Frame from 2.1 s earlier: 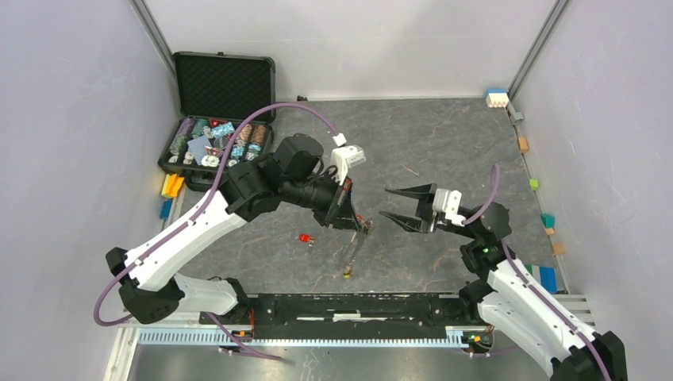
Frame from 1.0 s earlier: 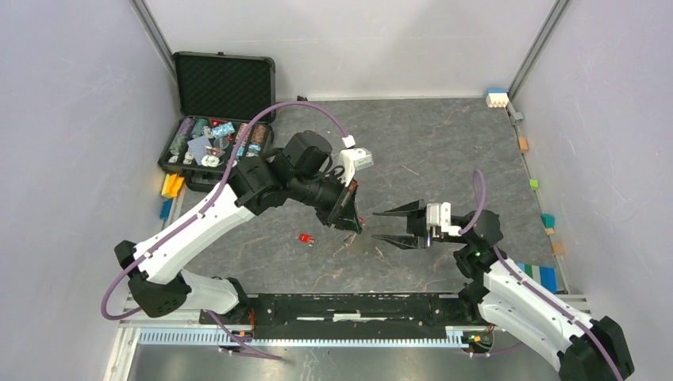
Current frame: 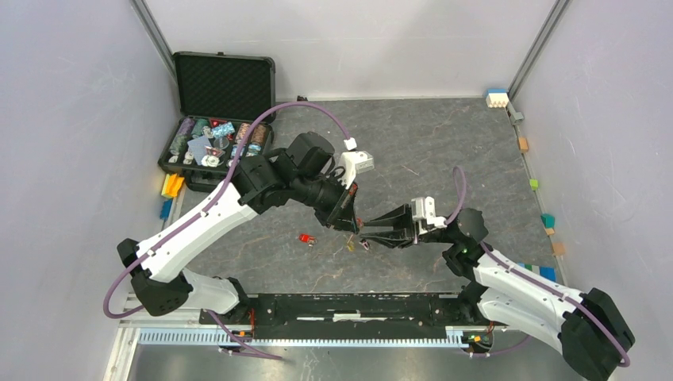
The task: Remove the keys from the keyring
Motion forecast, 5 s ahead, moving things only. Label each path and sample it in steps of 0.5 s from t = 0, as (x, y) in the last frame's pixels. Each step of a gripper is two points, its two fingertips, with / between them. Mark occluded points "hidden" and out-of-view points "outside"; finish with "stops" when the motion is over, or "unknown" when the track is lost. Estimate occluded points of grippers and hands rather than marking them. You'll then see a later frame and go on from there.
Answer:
key with yellow tag: (350, 245) (362, 267) (357, 249) (343, 254) (345, 249) (347, 254) (347, 262) (347, 260) (346, 261) (347, 259) (348, 254)
robot's right gripper: (360, 234)/(360, 225) (359, 237)/(359, 224) (359, 236)/(359, 225) (359, 231)/(358, 227) (358, 226)/(358, 226) (360, 225)/(360, 225) (360, 220)/(360, 220) (360, 218)/(360, 218) (363, 218)/(363, 218) stops

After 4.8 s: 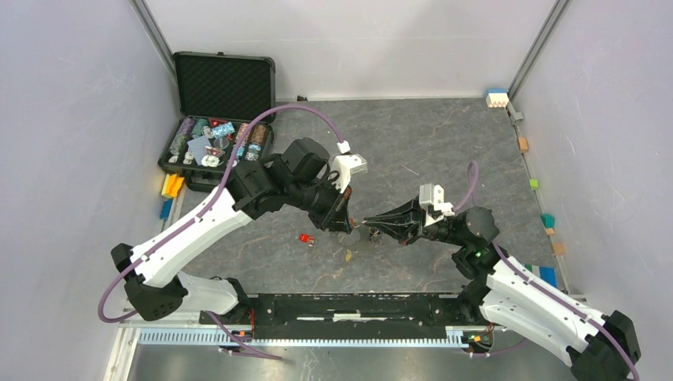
key with yellow tag: (348, 255) (349, 252) (352, 246) (349, 237) (343, 237) (341, 252) (349, 262) (350, 266) (339, 256) (339, 247) (341, 254)
key with black head: (374, 235) (375, 237) (364, 246) (352, 240) (343, 221) (354, 225) (355, 223) (354, 222) (354, 231) (353, 238) (352, 227)
robot's right gripper: (365, 219)/(365, 219) (366, 222)/(366, 222) (367, 224)/(367, 224) (366, 226)/(366, 226) (363, 228)/(363, 228) (363, 228)/(364, 223) (365, 231)/(366, 221) (361, 229)/(361, 222) (356, 230)/(356, 222) (350, 234)/(350, 226) (347, 232)/(347, 225)

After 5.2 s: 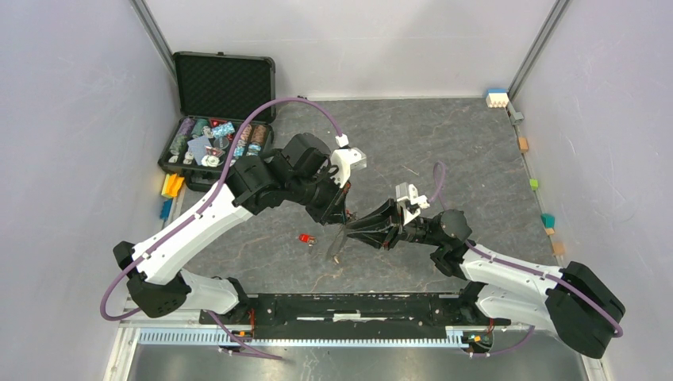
key with yellow tag: (336, 259) (348, 257) (341, 264) (337, 253) (339, 250) (343, 260) (343, 250) (338, 249) (337, 243) (337, 249) (336, 254)
key with black head: (351, 221) (351, 222) (352, 222) (355, 225) (356, 236) (352, 226) (354, 228) (359, 233) (358, 237) (360, 234) (355, 223)

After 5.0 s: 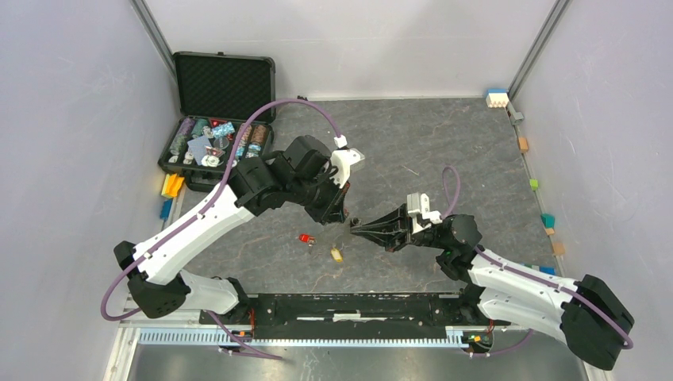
large metal keyring: (340, 234) (337, 240) (339, 239) (340, 238) (340, 237) (338, 234) (335, 229) (341, 236) (346, 243) stops
key with yellow tag: (336, 255) (339, 267) (338, 259) (338, 260) (339, 259) (335, 255) (340, 252) (343, 255) (350, 262) (357, 261) (357, 264)
key with black head: (354, 222) (352, 226) (353, 226) (353, 228) (354, 228) (355, 229) (357, 230) (360, 233) (369, 241) (370, 239) (369, 231)
robot's right gripper: (351, 229)/(351, 229) (350, 227)/(351, 222) (347, 224)/(348, 219) (345, 222)/(346, 219) (343, 222)/(343, 219) (342, 220)/(342, 220) (345, 223)/(345, 223) (351, 228)/(351, 228) (357, 231)/(357, 231) (359, 233)/(359, 233) (363, 236)/(363, 233)

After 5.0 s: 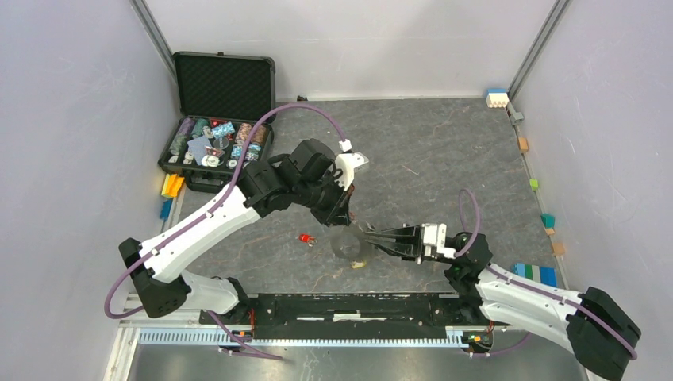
large metal keyring: (350, 243) (338, 232) (339, 234) (337, 232) (336, 232) (337, 232) stops
key with yellow tag: (357, 264) (333, 247) (336, 244) (333, 246) (335, 246) (336, 251) (336, 249) (336, 249) (337, 250) (341, 254) (337, 248)
key with black head: (369, 231) (360, 233) (350, 228) (354, 232) (352, 226) (351, 228) (352, 230) (353, 230) (354, 231) (357, 234) (356, 227)
robot's right gripper: (363, 237)/(363, 234) (362, 241)/(363, 233) (353, 230)/(355, 222) (350, 229)/(352, 222) (347, 226)/(349, 219) (346, 226)/(347, 221) (344, 224)/(345, 221) (343, 223)/(343, 223) (344, 227)/(344, 227) (350, 231)/(350, 231) (352, 236)/(352, 236)

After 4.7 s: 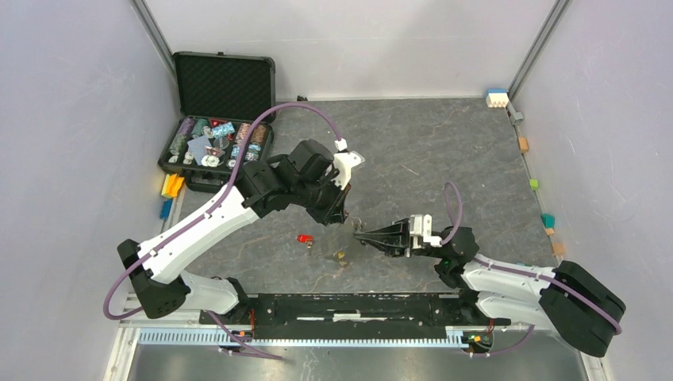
large metal keyring: (346, 241) (333, 231) (335, 228) (338, 233) (334, 231) (331, 230) (333, 231) (340, 234) (346, 248) (353, 242) (368, 226)
key with yellow tag: (342, 258) (332, 239) (338, 243) (339, 250) (339, 247) (338, 245) (339, 247) (343, 252) (350, 265) (362, 258) (362, 256)
key with black head: (359, 231) (354, 223) (353, 219) (351, 224) (349, 223) (348, 222) (350, 224) (353, 226) (358, 235) (363, 232) (374, 210)
robot's left gripper: (343, 220)/(343, 220) (342, 217)/(342, 217) (342, 217)/(342, 217) (342, 217)/(342, 217) (343, 217)/(343, 217) (343, 217)/(343, 217) (344, 218)/(344, 218) (342, 218)/(342, 218) (343, 216)/(343, 216) (341, 212)/(341, 212) (315, 223)/(316, 224)
robot's right gripper: (353, 234)/(353, 234) (350, 234)/(350, 232) (348, 229)/(349, 223) (346, 229)/(348, 221) (342, 225)/(344, 217) (340, 223)/(341, 216) (340, 218)/(340, 218) (343, 222)/(343, 222) (349, 234)/(349, 234) (356, 227)/(356, 227) (372, 208)/(372, 208)

